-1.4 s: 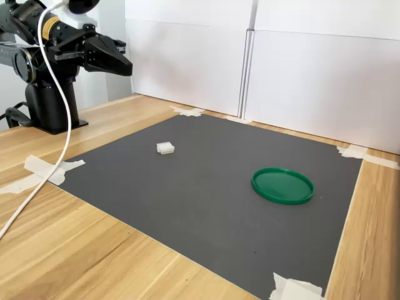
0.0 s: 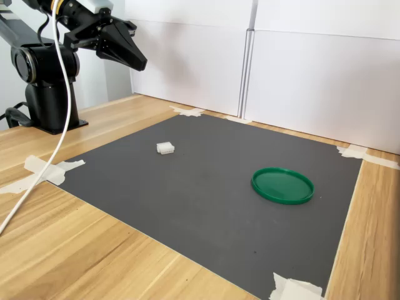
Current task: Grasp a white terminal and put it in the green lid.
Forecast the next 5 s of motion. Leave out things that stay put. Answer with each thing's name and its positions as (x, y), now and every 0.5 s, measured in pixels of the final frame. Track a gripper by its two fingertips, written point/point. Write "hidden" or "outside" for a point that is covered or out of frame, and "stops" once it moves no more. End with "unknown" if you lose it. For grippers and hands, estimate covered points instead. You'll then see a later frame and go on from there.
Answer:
gripper: (145, 70)/(145, 70) (159, 68)/(159, 68) (149, 77)/(149, 77) (151, 85)/(151, 85) (147, 87)/(147, 87) (157, 96)/(160, 97) (160, 94)/(177, 100) (154, 117)/(171, 127) (161, 129)/(176, 141) (163, 135)/(176, 147) (156, 137)/(169, 152)

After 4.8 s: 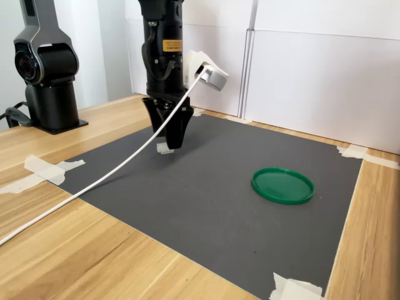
white terminal block: (166, 148) (166, 148) (165, 147) (190, 130) (234, 103) (263, 127) (284, 163) (281, 173) (281, 176) stops
gripper: (161, 136)/(175, 149) (157, 140)/(171, 153) (157, 145)/(167, 155) (176, 127)/(182, 132) (230, 98)/(238, 102) (272, 131)/(281, 138) (278, 164)/(287, 173) (275, 172)/(284, 182) (269, 168)/(288, 188) (298, 103)/(312, 110) (247, 52)/(247, 52)

